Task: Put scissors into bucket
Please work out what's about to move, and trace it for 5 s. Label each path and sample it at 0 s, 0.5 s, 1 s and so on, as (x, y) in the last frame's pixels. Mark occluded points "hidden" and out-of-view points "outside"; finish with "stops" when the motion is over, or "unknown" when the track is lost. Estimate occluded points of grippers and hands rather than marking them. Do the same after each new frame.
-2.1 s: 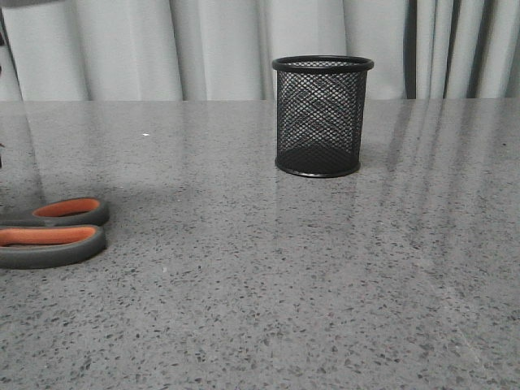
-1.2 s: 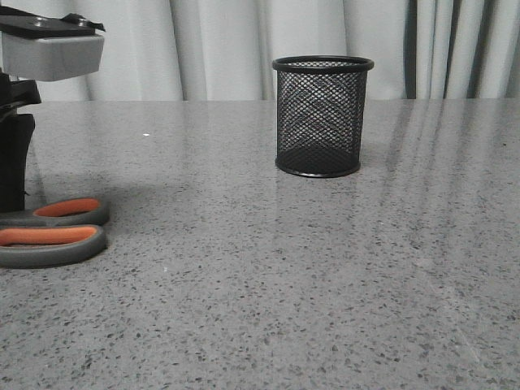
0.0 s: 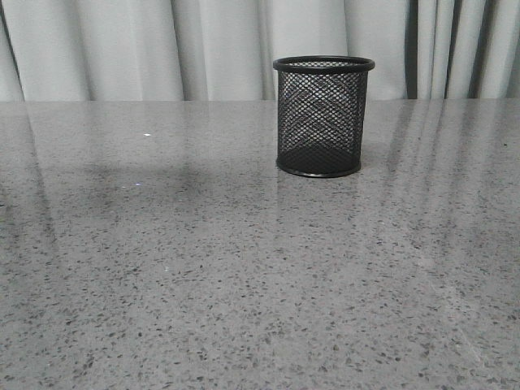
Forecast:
gray and orange scissors: hidden hidden hidden hidden hidden hidden hidden (372, 34) (369, 44) (363, 50) (361, 50)

